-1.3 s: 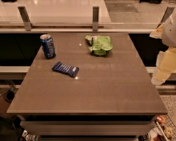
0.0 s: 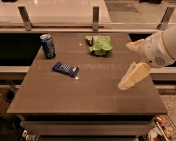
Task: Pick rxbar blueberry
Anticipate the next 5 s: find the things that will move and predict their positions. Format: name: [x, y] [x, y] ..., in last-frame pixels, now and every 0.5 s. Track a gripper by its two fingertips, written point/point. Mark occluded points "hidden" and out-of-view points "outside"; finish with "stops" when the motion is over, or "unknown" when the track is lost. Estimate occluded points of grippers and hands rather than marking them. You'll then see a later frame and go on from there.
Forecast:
robot gripper: [120, 87]/[127, 45] [99, 82]/[112, 45] [89, 81]/[104, 45] [83, 82]/[97, 47] [75, 87]/[90, 52] [68, 87]/[83, 55] [62, 85]/[77, 55] [59, 83]/[74, 56] [57, 82]/[73, 57] [57, 81]/[73, 57] [57, 78]/[71, 58]

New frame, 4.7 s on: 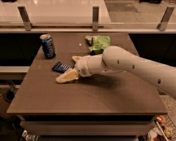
blue rxbar blueberry bar: [65, 69] [65, 69] [65, 69] [67, 67] [67, 67] [67, 67] [67, 67] [67, 67] [65, 68] [64, 64] [64, 58]
robot gripper: [57, 80]/[73, 57] [57, 77]/[70, 58] [59, 71]/[67, 60] [61, 68]/[66, 61] [61, 68]/[66, 61] [61, 68]/[66, 61] [61, 68]/[66, 61] [61, 68]/[66, 61] [60, 69]/[65, 62] [58, 66]/[63, 58] [59, 61]/[63, 53]

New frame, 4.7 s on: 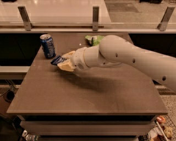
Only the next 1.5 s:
blue rxbar blueberry bar: [64, 62] [64, 57] [65, 51] [66, 47]
robot gripper: [58, 65]/[62, 56] [59, 59]/[63, 51] [60, 54]/[63, 45] [61, 50]/[64, 41]

